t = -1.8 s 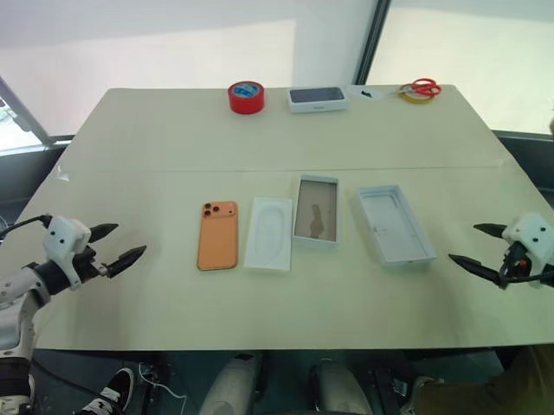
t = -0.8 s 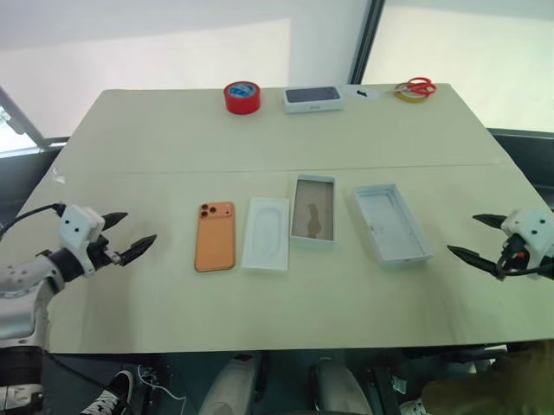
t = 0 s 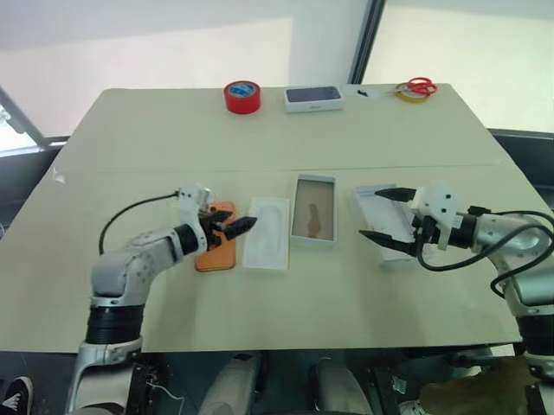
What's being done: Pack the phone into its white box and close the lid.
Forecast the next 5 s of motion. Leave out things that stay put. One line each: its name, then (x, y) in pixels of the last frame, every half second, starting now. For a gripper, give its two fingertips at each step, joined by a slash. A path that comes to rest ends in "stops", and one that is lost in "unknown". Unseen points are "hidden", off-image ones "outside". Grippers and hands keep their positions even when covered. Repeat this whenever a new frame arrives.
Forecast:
white insert tray: (268, 233) (268, 233) (274, 237) (271, 220) (261, 204) (273, 192) (288, 207) (300, 215) (291, 211) (297, 220) (294, 222)
white box base with brown interior: (316, 212) (316, 212) (321, 212) (324, 213) (322, 213) (303, 222) (299, 225) (299, 225) (290, 220) (297, 225) (294, 225)
left gripper: (233, 213)/(257, 219) (264, 219)/(272, 222) (269, 226)/(270, 229) (257, 212)/(258, 215) (248, 198)/(248, 201) (256, 188)/(257, 190) (273, 201)/(274, 203) (287, 207)/(286, 212) (295, 203)/(295, 207) (293, 197)/(294, 201) (220, 197)/(240, 214)
right gripper: (374, 193)/(358, 231) (378, 193)/(361, 231) (379, 193)/(363, 230) (345, 208)/(336, 246) (317, 239)/(315, 246) (299, 252)/(298, 259) (327, 232)/(324, 259) (357, 215)/(350, 241) (358, 212)/(350, 237) (343, 202)/(335, 227) (301, 198)/(302, 201)

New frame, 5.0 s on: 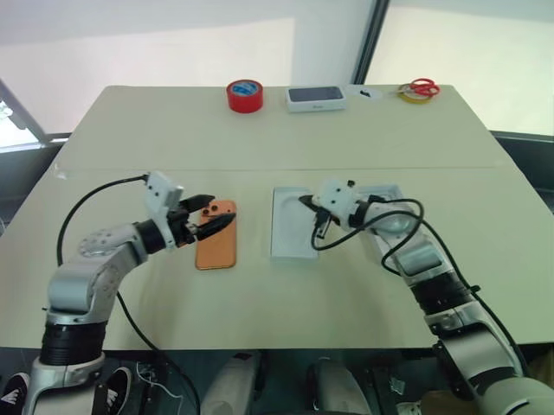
orange phone: (217, 235) (213, 236) (213, 236) (213, 236) (213, 236) (213, 236) (214, 235) (216, 233) (216, 233) (216, 230) (221, 223)
left gripper: (215, 197)/(236, 214) (187, 195)/(211, 208) (190, 196)/(213, 208) (190, 197)/(213, 209) (184, 208)/(194, 212) (185, 221)/(188, 222) (199, 226)/(201, 228) (219, 226)/(217, 231) (225, 231)/(222, 236) (223, 232)/(220, 235) (229, 226)/(226, 229)
right gripper: (299, 198)/(299, 200) (275, 224)/(275, 227) (279, 217)/(279, 219) (279, 212)/(279, 215) (252, 205)/(252, 207) (232, 218)/(232, 221) (229, 231)/(229, 235) (231, 232)/(231, 235) (231, 232)/(231, 235) (229, 215)/(228, 226) (260, 235)/(261, 256)

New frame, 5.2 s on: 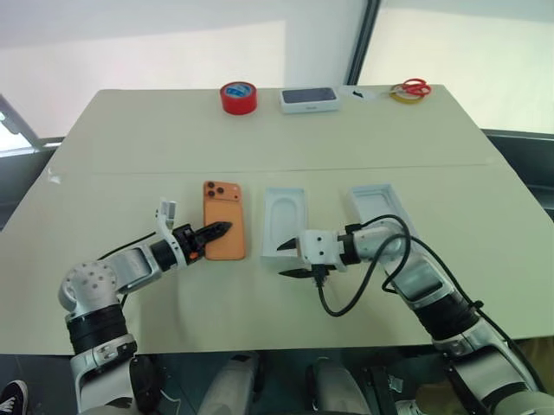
orange phone: (224, 220) (228, 213) (235, 205) (227, 202) (218, 200) (233, 209) (233, 210) (246, 216) (266, 226) (273, 227) (279, 229)
white insert tray: (285, 222) (284, 218) (280, 219) (275, 223) (274, 225) (274, 227) (275, 227) (278, 231) stops
white box base with brown interior: (285, 225) (283, 224) (279, 222) (274, 227) (274, 229) (274, 229) (275, 230) (278, 233) stops
left gripper: (232, 223)/(229, 227) (235, 216)/(233, 220) (244, 208)/(241, 212) (235, 205)/(233, 208) (227, 203)/(224, 207) (241, 213)/(239, 216) (241, 214)/(239, 217) (254, 220)/(251, 224) (274, 228)/(271, 232) (278, 227)/(276, 230) (279, 226)/(277, 229)
right gripper: (276, 249)/(278, 273) (280, 259)/(279, 264) (271, 255)/(270, 260) (266, 223)/(265, 237) (269, 234)/(269, 237) (267, 249)/(267, 252) (270, 246)/(270, 248) (283, 240)/(283, 243) (309, 221)/(309, 224) (319, 220)/(319, 223) (317, 220)/(317, 223)

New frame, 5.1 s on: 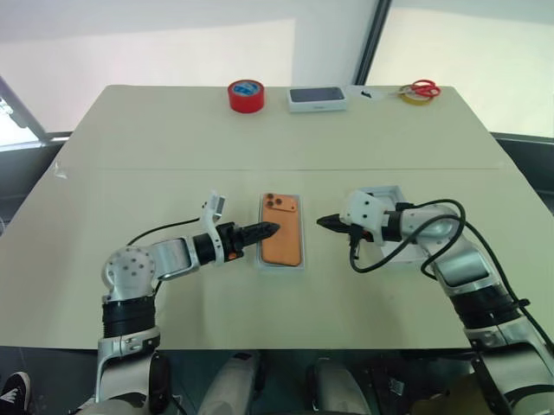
orange phone: (280, 230) (281, 231) (288, 232) (320, 235) (347, 239) (345, 239) (334, 235) (334, 235) (333, 235) (330, 233) (329, 233)
white insert tray: (280, 232) (280, 232) (288, 232) (320, 236) (348, 240) (345, 239) (334, 236) (334, 236) (333, 235) (330, 233) (329, 233)
white box base with brown interior: (280, 234) (280, 234) (288, 235) (320, 238) (348, 243) (345, 242) (335, 238) (335, 238) (334, 237) (331, 236) (330, 236)
white box lid with phone picture: (396, 226) (396, 226) (398, 228) (408, 232) (416, 233) (417, 230) (412, 223) (415, 224) (414, 223) (392, 205) (333, 154)
left gripper: (280, 226)/(277, 229) (247, 220)/(243, 223) (254, 230)/(253, 233) (296, 232)/(295, 235) (321, 239)/(320, 242) (307, 233)/(310, 239) (251, 212)/(268, 239) (237, 213)/(248, 251) (240, 216)/(250, 257) (242, 214)/(251, 247) (255, 215)/(255, 218)
right gripper: (317, 220)/(317, 223) (313, 220)/(313, 222) (318, 227)/(318, 230) (344, 234)/(344, 236) (370, 235)/(370, 238) (376, 231)/(372, 241) (394, 209)/(375, 241) (405, 226)/(381, 241) (391, 245)/(383, 248) (380, 219)/(377, 222) (320, 170)/(323, 174)

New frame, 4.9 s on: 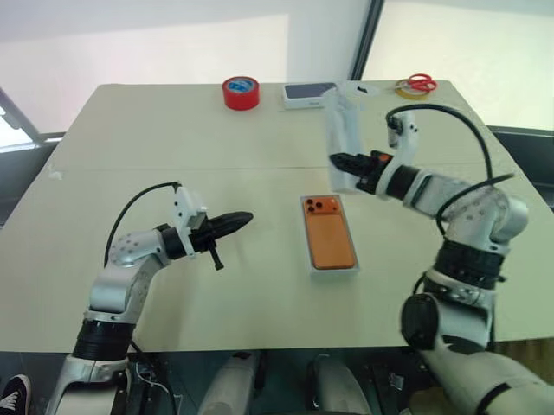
white box lid with phone picture: (345, 140) (285, 208) (279, 216) (294, 222) (317, 221) (331, 231) (336, 233) (338, 232) (339, 234) (337, 235) (332, 235)
left gripper: (252, 214)/(253, 217) (266, 217)/(266, 220) (269, 227)/(270, 229) (280, 232)/(280, 234) (303, 226)/(304, 228) (287, 233)/(287, 235) (293, 234)/(293, 236) (306, 231)/(306, 234) (314, 219)/(314, 222) (314, 208)/(320, 218) (301, 216)/(315, 238)
right gripper: (330, 156)/(332, 161) (281, 223)/(283, 226) (274, 226)/(275, 228) (287, 225)/(289, 227) (324, 221)/(325, 224) (362, 221)/(364, 224) (370, 221)/(372, 223) (370, 223)/(371, 225) (368, 218)/(369, 221) (356, 230)/(353, 240) (357, 222)/(348, 242)

